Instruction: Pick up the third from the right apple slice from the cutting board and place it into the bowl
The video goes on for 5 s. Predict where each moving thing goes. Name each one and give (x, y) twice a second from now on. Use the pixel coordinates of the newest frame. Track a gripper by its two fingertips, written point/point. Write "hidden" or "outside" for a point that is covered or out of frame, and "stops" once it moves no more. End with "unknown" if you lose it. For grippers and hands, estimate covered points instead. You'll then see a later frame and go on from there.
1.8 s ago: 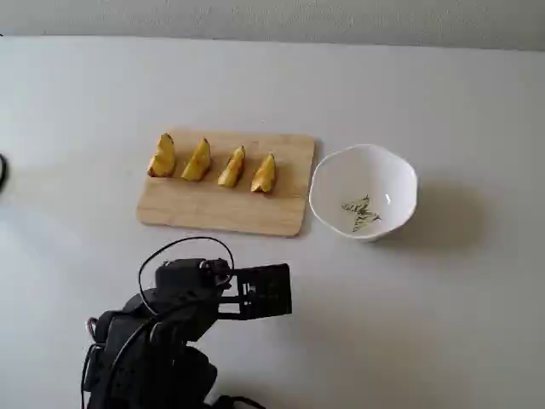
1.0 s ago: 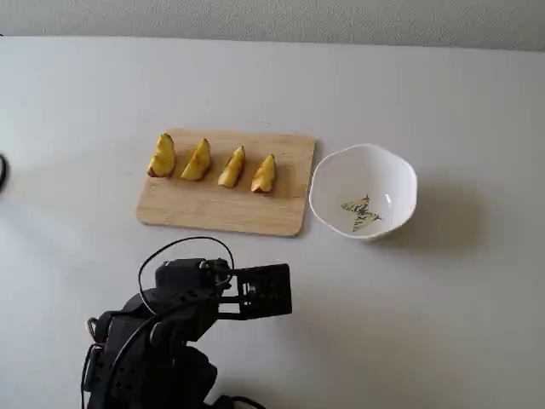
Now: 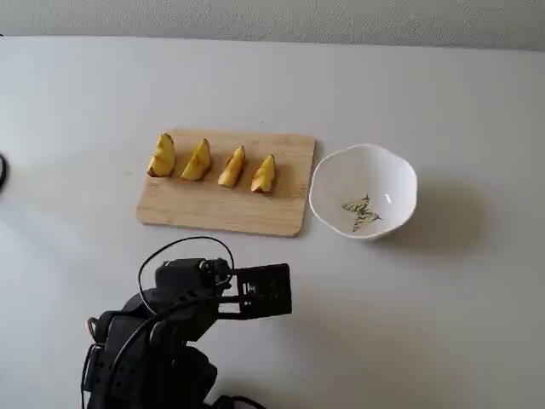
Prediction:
yellow apple slice: (197, 161) (197, 161) (197, 161) (197, 161) (199, 162) (204, 165) (204, 164) (222, 123) (303, 71) (359, 95) (359, 180)
gripper: (226, 275)/(226, 275) (203, 255)/(185, 229) (189, 177)/(169, 155) (202, 166)/(183, 145) (207, 174)/(189, 155) (210, 174)/(198, 161) (208, 170)/(203, 164) (200, 124)/(196, 117) (306, 76)/(307, 63) (373, 106)/(377, 93) (375, 121)/(393, 68)

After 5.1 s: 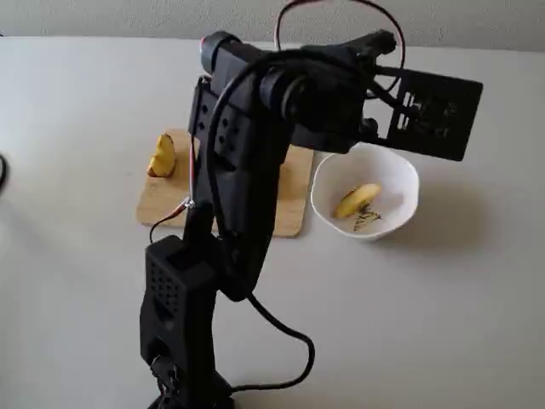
gripper: (375, 121)/(393, 65) (344, 90)/(345, 86) (100, 120)/(99, 119) (181, 224)/(181, 224) (221, 276)/(221, 275) (229, 282)/(229, 282) stops

